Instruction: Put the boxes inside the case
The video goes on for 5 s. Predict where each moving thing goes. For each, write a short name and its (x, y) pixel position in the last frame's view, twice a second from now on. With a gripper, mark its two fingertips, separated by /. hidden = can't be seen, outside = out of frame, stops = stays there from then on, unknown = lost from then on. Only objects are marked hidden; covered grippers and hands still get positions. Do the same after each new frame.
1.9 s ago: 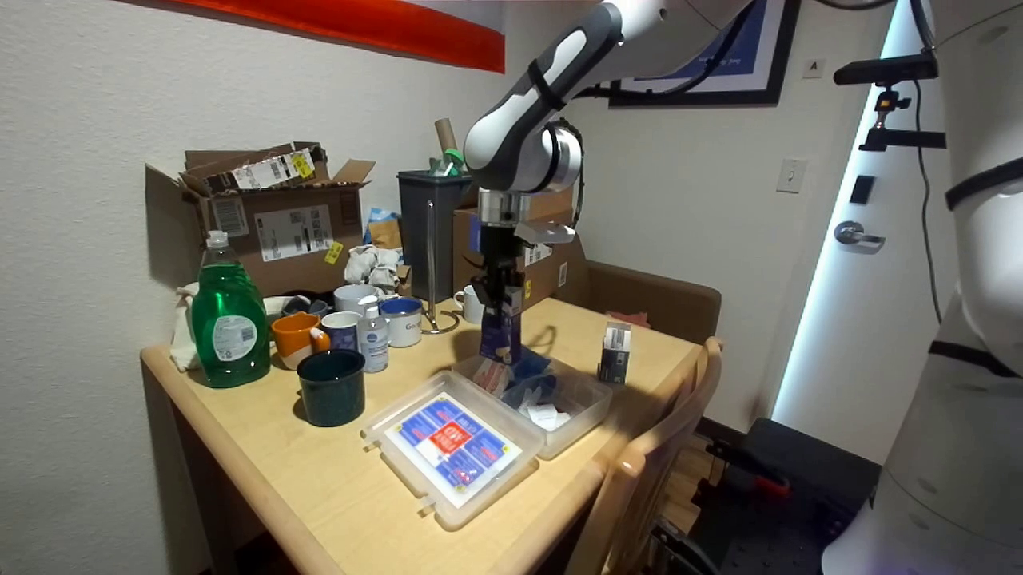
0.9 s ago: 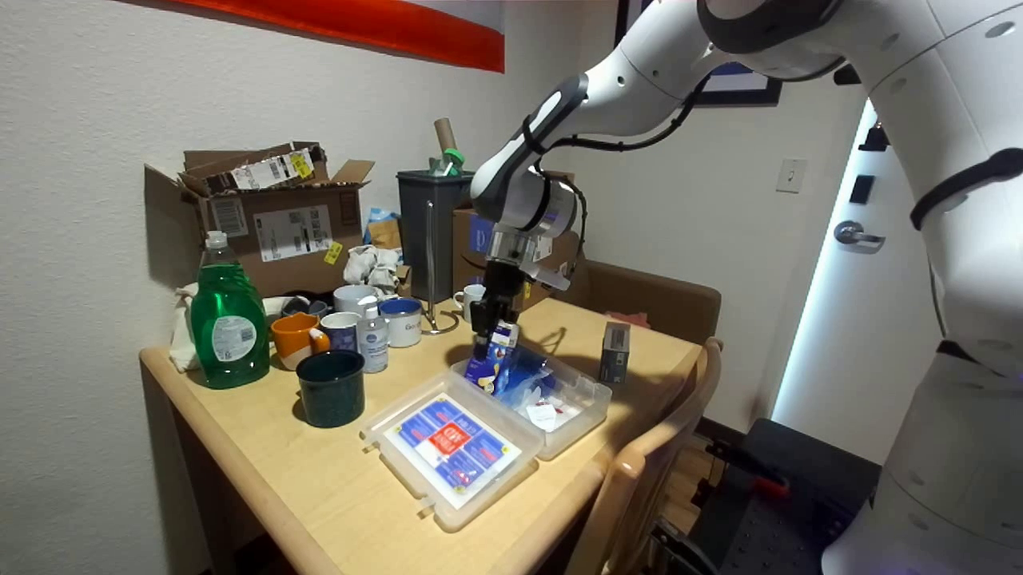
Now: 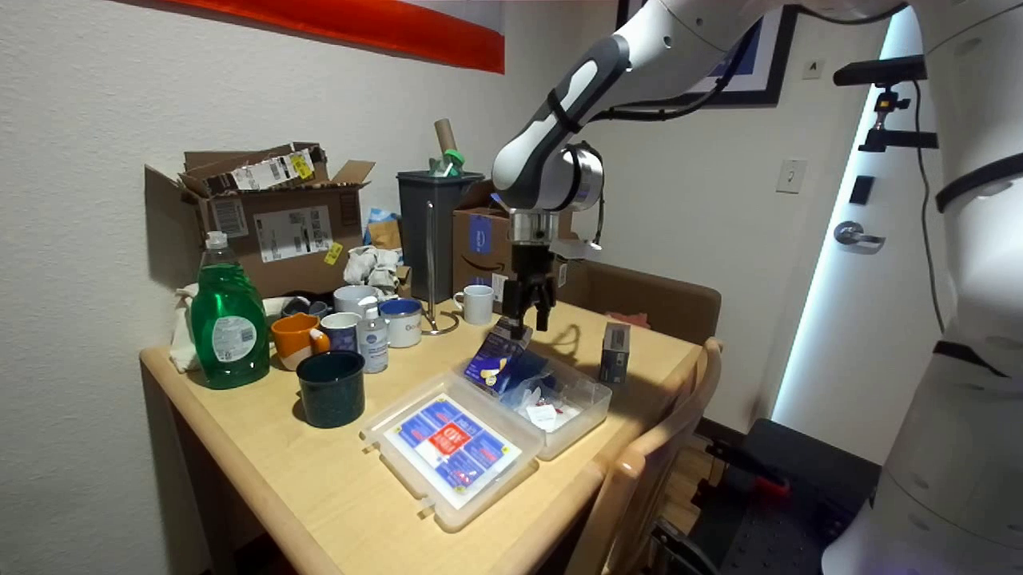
gripper: (540, 331)/(517, 339) (560, 315)/(536, 327) (584, 305)/(560, 318) (607, 306)/(582, 319) (616, 315)/(591, 327) (616, 330)/(597, 345) (617, 333)/(603, 349) (616, 329)/(604, 345) (615, 325)/(603, 342) stops

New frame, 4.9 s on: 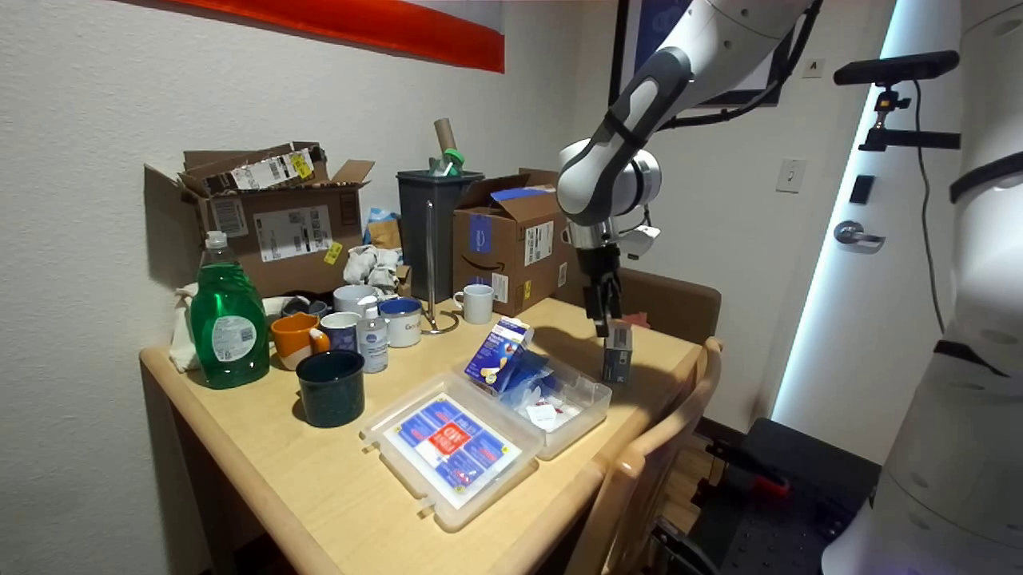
light blue box: (615, 353) (615, 353) (615, 353) (615, 353) (615, 353) (615, 353) (616, 354) (617, 357) (608, 359) (599, 353) (592, 344)
gripper: (615, 319)/(603, 336) (619, 323)/(608, 340) (623, 322)/(612, 341) (615, 317)/(606, 336) (615, 322)/(604, 340) (617, 334)/(606, 351) (618, 344)/(611, 357) (616, 354)/(615, 356) (608, 350)/(608, 351) (588, 337)/(587, 337) (592, 332)/(591, 332)

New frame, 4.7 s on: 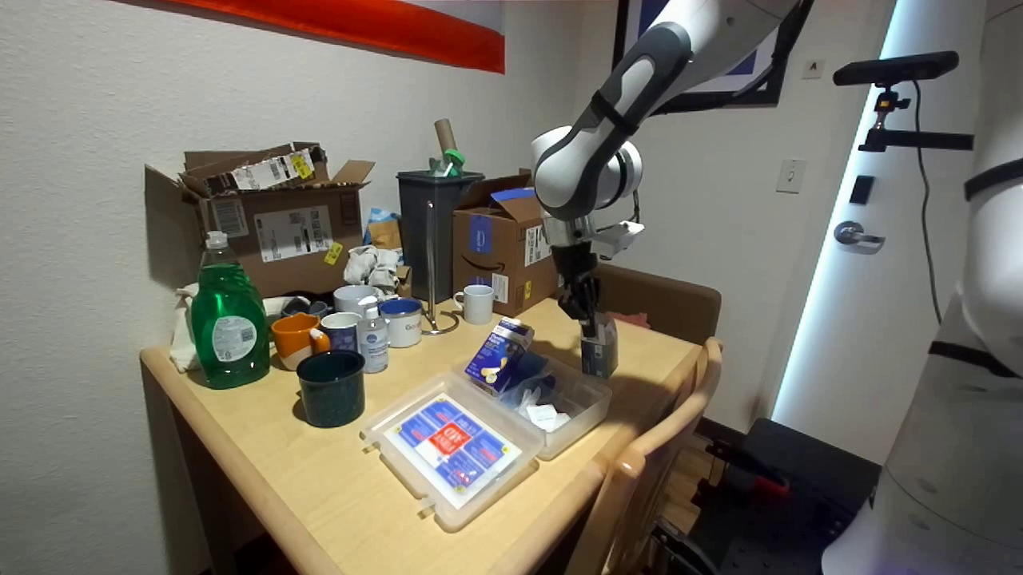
light blue box: (598, 348) (586, 340) (575, 331) (556, 333) (532, 362) (527, 389) (536, 400) stops
gripper: (589, 335)/(589, 336) (594, 322)/(594, 322) (582, 300)/(582, 301) (548, 310)/(547, 311) (525, 333)/(524, 333) (524, 364)/(523, 364) (545, 375)/(544, 375) (552, 378)/(551, 378) (556, 368)/(543, 364) (572, 333)/(553, 339) (584, 318)/(567, 331)

